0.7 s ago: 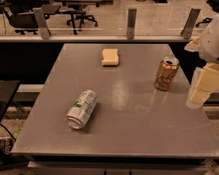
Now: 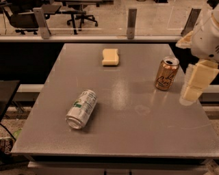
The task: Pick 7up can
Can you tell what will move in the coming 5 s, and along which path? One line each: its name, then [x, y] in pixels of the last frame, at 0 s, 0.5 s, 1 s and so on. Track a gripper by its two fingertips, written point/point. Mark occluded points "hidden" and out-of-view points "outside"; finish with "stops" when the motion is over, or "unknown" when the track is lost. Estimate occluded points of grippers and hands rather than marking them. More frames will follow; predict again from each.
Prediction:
silver and green 7up can: [82, 109] [82, 109] [82, 109] [82, 109] [82, 109] [82, 109] [81, 109] [80, 108] [78, 108] [75, 97] [70, 83]
robot gripper: [176, 45]/[184, 104] [148, 46]/[163, 102] [119, 47]/[142, 99] [94, 55]/[126, 104] [76, 66]/[115, 109] [67, 76]/[109, 112] [65, 85]/[102, 113] [69, 92]/[96, 113] [72, 100]/[90, 113] [70, 89]/[87, 100] [65, 75]/[83, 87]

